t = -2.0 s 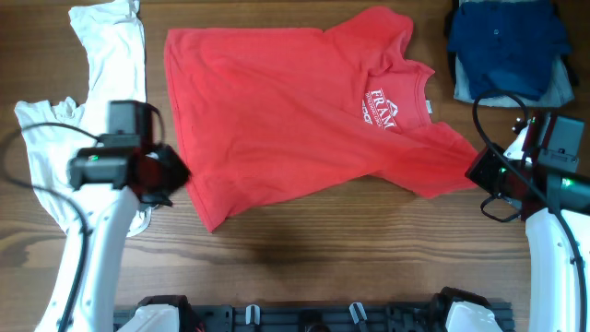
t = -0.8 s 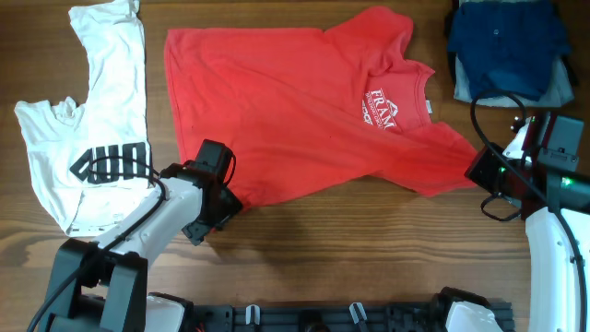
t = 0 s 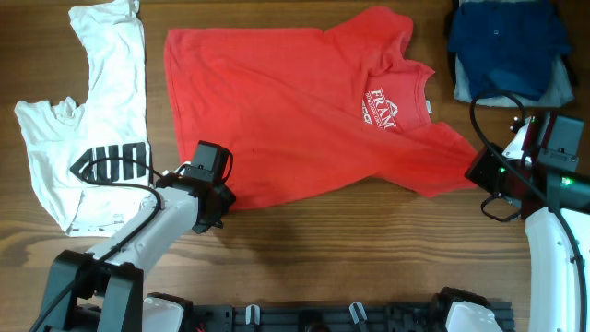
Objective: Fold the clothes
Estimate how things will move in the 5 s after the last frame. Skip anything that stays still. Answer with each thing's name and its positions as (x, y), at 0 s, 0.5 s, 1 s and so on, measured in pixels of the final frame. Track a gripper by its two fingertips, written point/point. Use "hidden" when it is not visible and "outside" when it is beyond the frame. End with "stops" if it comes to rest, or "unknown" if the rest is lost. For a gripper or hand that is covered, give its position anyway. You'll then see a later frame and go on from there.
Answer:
red t-shirt: (300, 113) (301, 116) (300, 122) (293, 131) (292, 128) (290, 126) (290, 124) stops
robot's left gripper: (213, 209)/(213, 209) (168, 188)/(168, 187) (161, 196)/(161, 196) (153, 210)/(153, 210) (154, 219)/(154, 219) (159, 193)/(159, 193) (156, 183)/(156, 183) (153, 167)/(153, 167) (152, 165)/(152, 165) (135, 185)/(164, 151) (138, 174)/(173, 144)
robot's right gripper: (478, 167)/(478, 167) (471, 189)/(471, 189) (466, 193)/(466, 193) (476, 190)/(476, 190) (465, 143)/(466, 143) (436, 129)/(436, 129) (433, 117)/(434, 117) (433, 110)/(433, 110) (412, 105)/(413, 105) (396, 102)/(428, 114) (399, 92)/(433, 101)

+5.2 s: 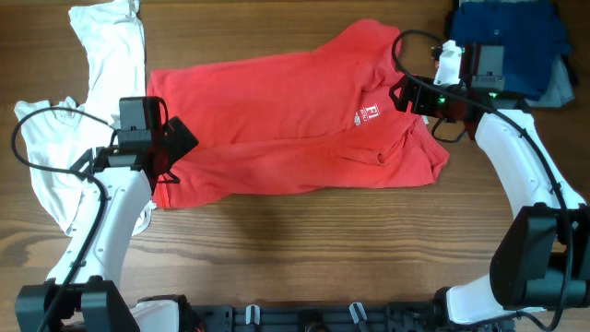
red t-shirt: (290, 121) (290, 121) (290, 121) (290, 121) (290, 121) (290, 121) (291, 121) (291, 122) (291, 122) (292, 124) (290, 139)
robot's left gripper: (145, 160)/(181, 133) (140, 64)/(181, 46) (128, 66)/(163, 53) (141, 72)/(169, 61) (154, 74)/(172, 66) (164, 79)/(164, 79) (156, 77)/(156, 77) (161, 78)/(161, 78) (164, 77)/(164, 77) (158, 87)/(158, 87) (147, 95)/(147, 94)
robot's right gripper: (390, 91)/(426, 97) (395, 43)/(434, 44) (389, 53)/(429, 52) (386, 61)/(425, 60) (387, 61)/(426, 60) (390, 43)/(428, 41) (377, 48)/(408, 49) (381, 43)/(392, 46) (387, 30)/(388, 31) (394, 47)/(395, 47) (402, 81)/(410, 81)

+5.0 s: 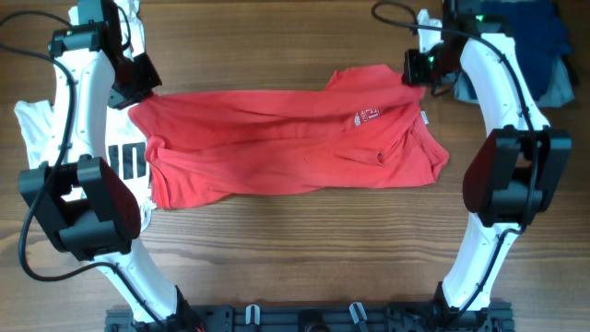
robot's left gripper: (147, 95)/(147, 94) (147, 95)/(147, 95) (147, 94)/(147, 94) (147, 93)/(147, 93) (145, 84)/(145, 84) (127, 22)/(127, 22) (144, 80)/(144, 80) (139, 106)/(139, 106) (143, 130)/(143, 130) (129, 145)/(160, 134) (125, 138)/(158, 124)
robot's right gripper: (402, 81)/(410, 81) (398, 63)/(419, 62) (378, 74)/(397, 70) (376, 73)/(378, 73) (378, 45)/(379, 45) outside (395, 45)/(395, 45) (398, 91)/(398, 91) (398, 135)/(398, 135) (384, 126)/(410, 126) (367, 96)/(393, 94)

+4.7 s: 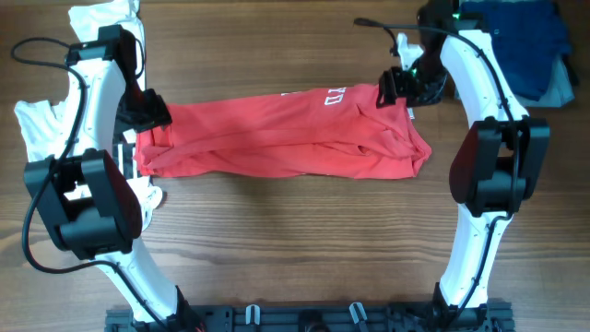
white t-shirt with black lettering: (93, 135) (93, 135) (93, 135) (93, 135) (93, 135) (93, 135) (93, 135) (93, 135) (92, 135) (68, 131) (68, 131)
robot's left gripper: (127, 141)/(160, 129) (123, 143)/(156, 129) (140, 158)/(162, 148) (154, 145)/(170, 138) (161, 144)/(162, 144) (141, 154)/(166, 146) (124, 146)/(150, 131) (113, 144)/(122, 135) (116, 147)/(119, 144) (76, 150)/(86, 141) (90, 119)/(118, 101)
robot's right gripper: (378, 104)/(404, 104) (363, 94)/(389, 92) (363, 93)/(389, 91) (362, 92)/(389, 90) (362, 92)/(389, 90) (361, 87)/(389, 84) (361, 94)/(391, 92) stops

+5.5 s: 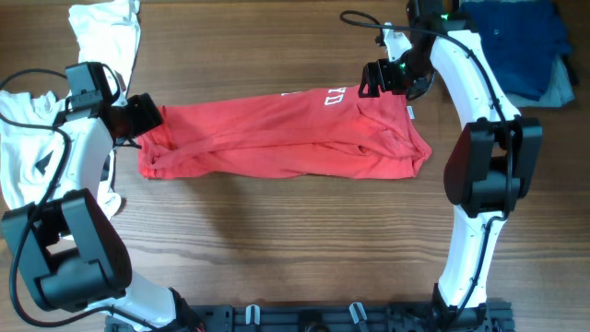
red t-shirt: (289, 135) (289, 135) (289, 135) (289, 135) (289, 135) (289, 135) (282, 137) (275, 140) (280, 139) (293, 139) (306, 138)
robot's left gripper: (128, 128)/(156, 113) (144, 136)/(172, 123) (148, 138)/(176, 129) (129, 140)/(165, 131) (129, 149)/(163, 140) (143, 138)/(160, 133) (150, 140)/(150, 139) (124, 154)/(124, 154) (190, 131)/(190, 131) (233, 114)/(233, 114) (243, 117)/(266, 114)

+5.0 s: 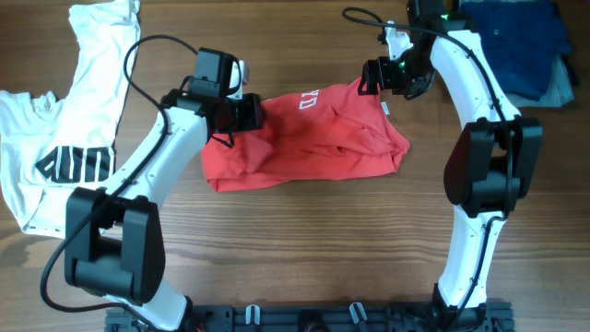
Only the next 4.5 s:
red t-shirt: (306, 138) (306, 138) (306, 138) (306, 138) (306, 138) (307, 137) (312, 133) (329, 126) (336, 122) (313, 124)
robot's left gripper: (243, 117)/(266, 114) (234, 122)/(264, 118) (263, 148)/(283, 147) (306, 158)/(328, 159) (285, 125)/(316, 125) (208, 117)/(248, 107) (163, 125)/(208, 110) (153, 128)/(199, 112) (138, 129)/(185, 113) (99, 140)/(143, 115)
robot's right gripper: (360, 91)/(392, 91) (360, 91)/(392, 91) (360, 91)/(391, 90) (360, 91)/(391, 90) (365, 104)/(397, 104) (361, 125)/(393, 121) (364, 124)/(365, 124) (414, 112)/(415, 113) (380, 93)/(380, 93) (314, 109)/(315, 109)

